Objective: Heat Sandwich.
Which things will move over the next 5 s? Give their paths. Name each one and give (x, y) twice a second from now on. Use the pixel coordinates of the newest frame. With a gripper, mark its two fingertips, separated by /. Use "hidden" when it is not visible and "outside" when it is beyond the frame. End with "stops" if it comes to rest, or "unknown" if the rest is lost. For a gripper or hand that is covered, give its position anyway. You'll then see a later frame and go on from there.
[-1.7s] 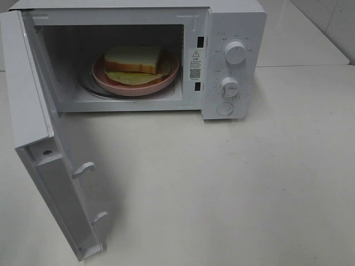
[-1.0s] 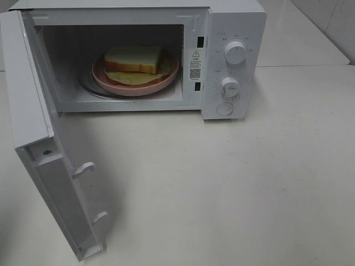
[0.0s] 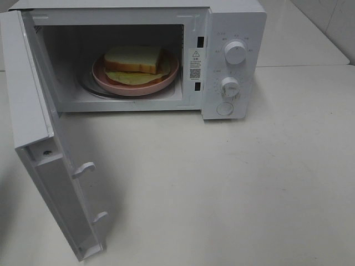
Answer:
white microwave door: (47, 126) (58, 123) (69, 119) (99, 103) (113, 81) (115, 71) (115, 69) (115, 69) (115, 69) stops
left gripper: outside outside (42, 104)/(44, 111) (54, 101)/(56, 108) (84, 101)/(87, 108) (119, 84)/(122, 90) (140, 66)/(143, 72) (149, 49)/(153, 55) (163, 48)/(167, 53) (174, 49)/(178, 53) (171, 49)/(176, 53)

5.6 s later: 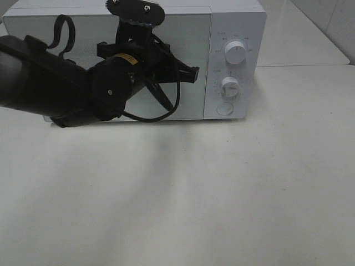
left gripper: (164, 48)/(169, 52) (160, 81)/(166, 84) (155, 122)/(161, 127) (133, 133)/(135, 141) (46, 123)/(44, 135) outside outside outside outside outside outside

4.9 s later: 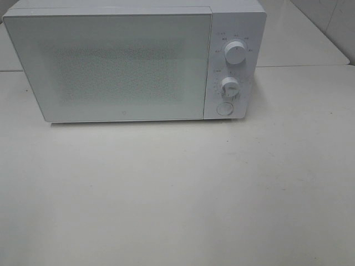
right gripper: outside outside outside outside outside outside (297, 73)/(300, 64) (279, 96)/(282, 87) (250, 97)/(256, 93) (233, 96)/(245, 96) (221, 95)/(241, 96)

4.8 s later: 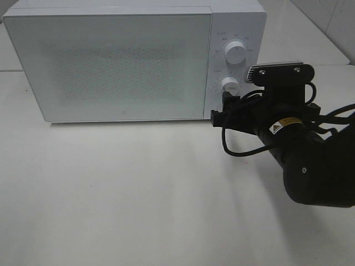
right gripper: (225, 96)/(240, 98) (216, 93)/(241, 94) (211, 91)/(241, 91) (212, 90)/(240, 89) (216, 89)/(239, 88) (219, 87)/(238, 87) (221, 85)/(238, 89) (223, 82)/(236, 92) (227, 79)/(232, 95) (231, 78)/(229, 96) (232, 76)/(227, 100)

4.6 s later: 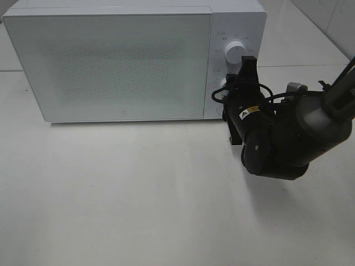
right gripper: (232, 78)/(228, 96) (232, 75)/(227, 101) (232, 72)/(226, 106) (234, 76)/(228, 112) (234, 86)/(229, 119) (227, 98)/(220, 117) (209, 140)/(209, 139) (231, 176)/(235, 168) (302, 206)/(306, 199) outside outside

